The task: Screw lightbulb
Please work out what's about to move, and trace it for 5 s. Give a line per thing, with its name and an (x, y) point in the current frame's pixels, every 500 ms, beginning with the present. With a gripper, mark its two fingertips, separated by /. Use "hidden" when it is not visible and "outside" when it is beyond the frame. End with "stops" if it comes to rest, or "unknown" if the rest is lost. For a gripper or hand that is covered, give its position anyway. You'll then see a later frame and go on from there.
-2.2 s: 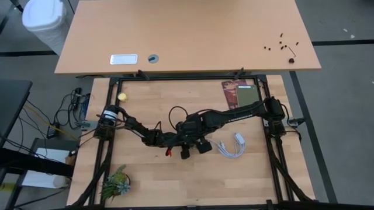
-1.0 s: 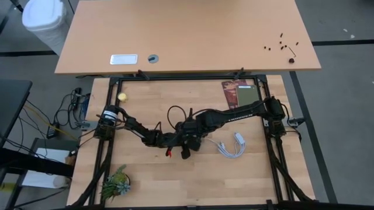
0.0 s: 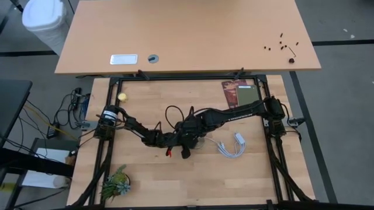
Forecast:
robot's right gripper: (192, 138)/(199, 130) (197, 142)/(194, 128) (201, 140)/(190, 131) (200, 140)/(191, 135) (197, 142)/(190, 134) (194, 143)/(193, 132) (192, 141)/(196, 132) (191, 140)/(197, 132) (192, 137)/(196, 127) (208, 140)/(208, 128) (213, 137)/(205, 127)

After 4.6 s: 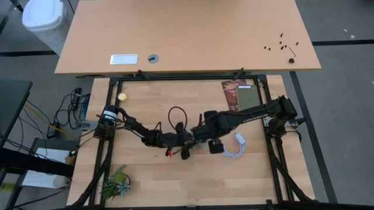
robot's right gripper: (211, 141)/(209, 128) (209, 137)/(202, 128) (202, 145)/(193, 138) (201, 150)/(191, 144) (199, 147)/(190, 139) (198, 147)/(191, 139) (196, 147)/(192, 138) (196, 147)/(195, 136) (197, 148)/(194, 134) (209, 147)/(209, 132) (207, 147)/(210, 132)

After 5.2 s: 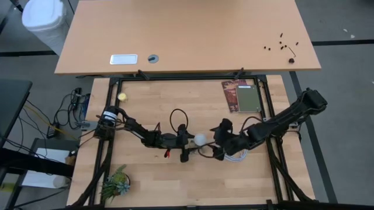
white lightbulb: (200, 139) (200, 139) (200, 139) (200, 139) (200, 139) (200, 137) (200, 135) (200, 134) (201, 137) (202, 145) (202, 147)
round lamp base with socket: (199, 146) (199, 146) (199, 146) (199, 146) (199, 146) (199, 145) (199, 144) (199, 143) (200, 147) (200, 154) (200, 157)
robot's left gripper: (198, 137)/(199, 147) (198, 136)/(199, 146) (202, 138)/(202, 148) (202, 139)/(203, 146) (202, 139)/(203, 146) (202, 139)/(203, 146) (203, 135)/(204, 142) (203, 135)/(204, 142) (204, 138)/(205, 145) (205, 149)/(203, 156) (203, 154)/(201, 161)
robot's right gripper: (206, 144)/(210, 130) (206, 144)/(209, 132) (203, 147)/(206, 135) (199, 146)/(203, 134) (197, 145)/(199, 133) (195, 143)/(196, 130) (194, 139)/(196, 128) (192, 139)/(193, 127) (192, 141)/(192, 131) (196, 152)/(192, 142) (194, 157)/(190, 145)

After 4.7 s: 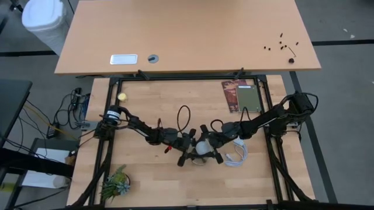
white lightbulb: (202, 148) (201, 147) (201, 143) (199, 135) hidden hidden hidden hidden hidden (202, 139) (202, 139)
round lamp base with socket: (200, 157) (201, 157) (200, 151) (199, 142) hidden hidden hidden (200, 142) stops
robot's left gripper: (204, 152)/(202, 159) (203, 154)/(201, 161) (203, 146)/(203, 153) (201, 133)/(202, 140) (200, 132)/(202, 139) (201, 132)/(202, 139) (201, 134)/(202, 140) (201, 135)/(203, 142) (202, 136)/(203, 144) stops
robot's right gripper: (196, 155)/(192, 145) (195, 156)/(191, 142) (202, 150)/(201, 135) (201, 143)/(208, 131) (199, 141)/(207, 130) (193, 140)/(203, 130) (195, 138)/(204, 128) (197, 141)/(205, 132) (195, 140)/(203, 132) (194, 141)/(202, 133) (196, 144)/(205, 136)

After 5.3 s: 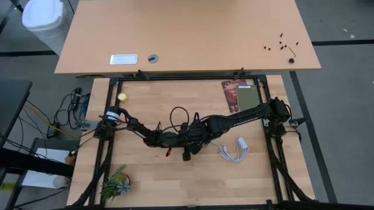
robot's right gripper: (197, 143)/(204, 137) (198, 144)/(202, 136) (203, 145)/(198, 136) (205, 142)/(197, 134) (199, 147)/(200, 132) (195, 142)/(206, 132) (195, 142)/(205, 133) (199, 144)/(202, 134) (204, 145)/(196, 137) (200, 148)/(197, 136) (195, 143)/(203, 133)

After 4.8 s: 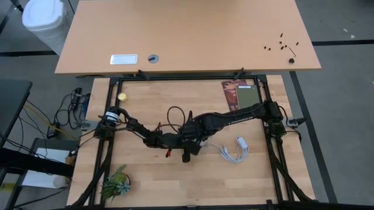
robot's right gripper: (194, 144)/(200, 133) (195, 145)/(204, 135) (195, 144)/(205, 136) (196, 144)/(204, 137) (202, 149)/(200, 138) (205, 146)/(196, 140) (198, 150)/(195, 136) (193, 150)/(201, 137) (200, 148)/(209, 136) (209, 148)/(220, 137) (201, 150)/(211, 139)

